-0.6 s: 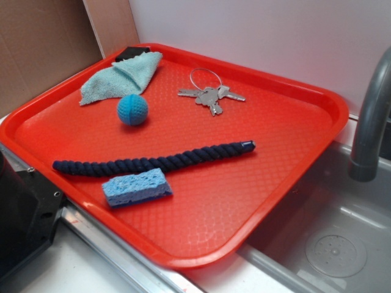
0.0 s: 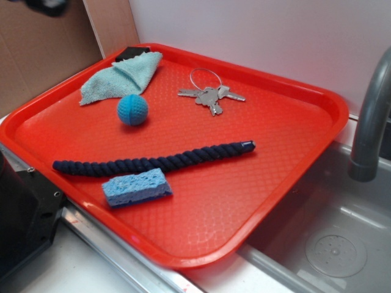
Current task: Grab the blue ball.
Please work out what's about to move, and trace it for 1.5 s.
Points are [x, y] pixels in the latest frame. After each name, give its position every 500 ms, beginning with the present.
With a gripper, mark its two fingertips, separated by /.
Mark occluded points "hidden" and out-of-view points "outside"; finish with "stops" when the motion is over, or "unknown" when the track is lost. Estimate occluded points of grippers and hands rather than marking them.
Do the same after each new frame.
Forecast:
blue ball: [133, 110] [133, 110] [133, 110] [141, 113]
robot's right gripper: outside [108, 33]/[148, 36] [94, 78]/[137, 75] [117, 95]/[156, 94]

